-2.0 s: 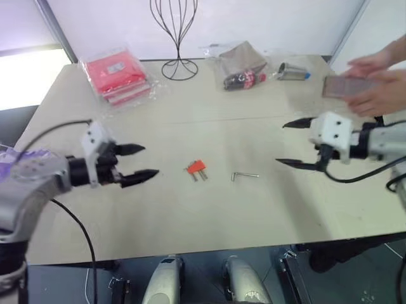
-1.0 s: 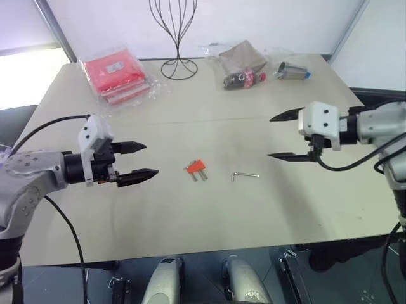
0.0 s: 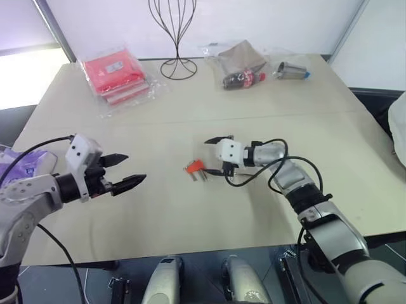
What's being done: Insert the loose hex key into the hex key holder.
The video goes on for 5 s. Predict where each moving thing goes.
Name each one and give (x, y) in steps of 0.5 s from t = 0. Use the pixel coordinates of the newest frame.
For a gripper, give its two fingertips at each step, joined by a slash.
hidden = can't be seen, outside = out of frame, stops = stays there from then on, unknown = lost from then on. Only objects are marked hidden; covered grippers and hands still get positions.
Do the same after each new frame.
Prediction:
orange hex key holder: (196, 168) (196, 168) (196, 168) (188, 170) (187, 170) (188, 164) (199, 129) (179, 119) (175, 125) stops
left gripper: (129, 156)/(147, 175) (130, 153)/(149, 172) (131, 155)/(150, 174) (131, 156)/(150, 175) (132, 156)/(151, 175) (134, 152)/(153, 172) (148, 138)/(164, 158) (173, 111)/(185, 129) (180, 110)/(189, 129) (176, 111)/(187, 129) (174, 113)/(185, 132)
right gripper: (204, 143)/(201, 169) (203, 143)/(201, 170) (205, 145)/(202, 172) (194, 152)/(192, 179) (197, 151)/(190, 174) (194, 157)/(192, 168) (205, 123)/(204, 134) (185, 111)/(188, 125) (181, 118)/(185, 130) (183, 116)/(186, 129) (184, 116)/(187, 129)

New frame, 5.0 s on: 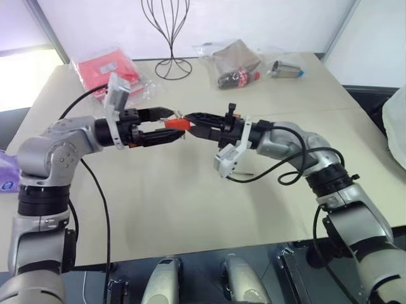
orange hex key holder: (178, 125) (180, 124) (181, 124) (181, 127) (180, 131) (178, 135) (179, 133) (181, 127) (183, 122) (186, 128) (185, 129)
silver hex key: (242, 174) (242, 174) (242, 174) (242, 174) (242, 174) (241, 174) (234, 152) (221, 100) (204, 68) (197, 83) (195, 98)
left gripper: (174, 113)/(185, 132) (177, 119)/(183, 127) (178, 120)/(183, 126) (177, 123)/(183, 129) (176, 128)/(182, 134) (175, 131)/(180, 137) (175, 129)/(180, 136) (177, 124)/(182, 130) (180, 118)/(185, 125) (183, 124)/(189, 130) (181, 125)/(187, 131)
right gripper: (184, 116)/(187, 129) (184, 114)/(188, 129) (185, 111)/(189, 129) (194, 111)/(199, 141) (236, 139)/(241, 167) (231, 157)/(232, 175) (225, 139)/(223, 147) (221, 80)/(218, 86) (209, 43)/(205, 49) (198, 62)/(195, 67) (194, 79)/(191, 84)

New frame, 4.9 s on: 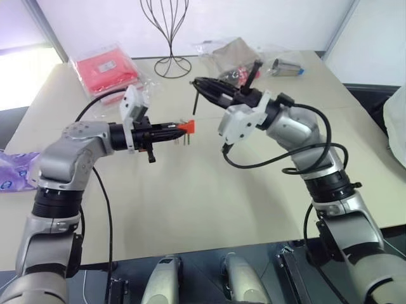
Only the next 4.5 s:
orange hex key holder: (185, 129) (185, 129) (186, 129) (186, 129) (187, 128) (190, 128) (204, 134) (219, 144) (223, 159) (226, 171)
silver hex key: (196, 98) (193, 101) (194, 103) (194, 104) (195, 106) (198, 112) (211, 128) (226, 147) (229, 160) (232, 172)
left gripper: (181, 125)/(187, 131) (182, 125)/(188, 131) (182, 125)/(188, 131) (183, 125)/(188, 131) (183, 124)/(189, 130) (186, 124)/(192, 130) (200, 130)/(206, 135) (216, 141)/(221, 146) (221, 155)/(226, 160) (223, 163)/(231, 172)
right gripper: (195, 78)/(192, 83) (191, 81)/(188, 87) (192, 83)/(189, 88) (192, 84)/(190, 90) (193, 87)/(191, 92) (199, 94)/(196, 101) (230, 115)/(228, 132) (263, 129)/(260, 155) (273, 124)/(268, 151) (281, 118)/(274, 146)

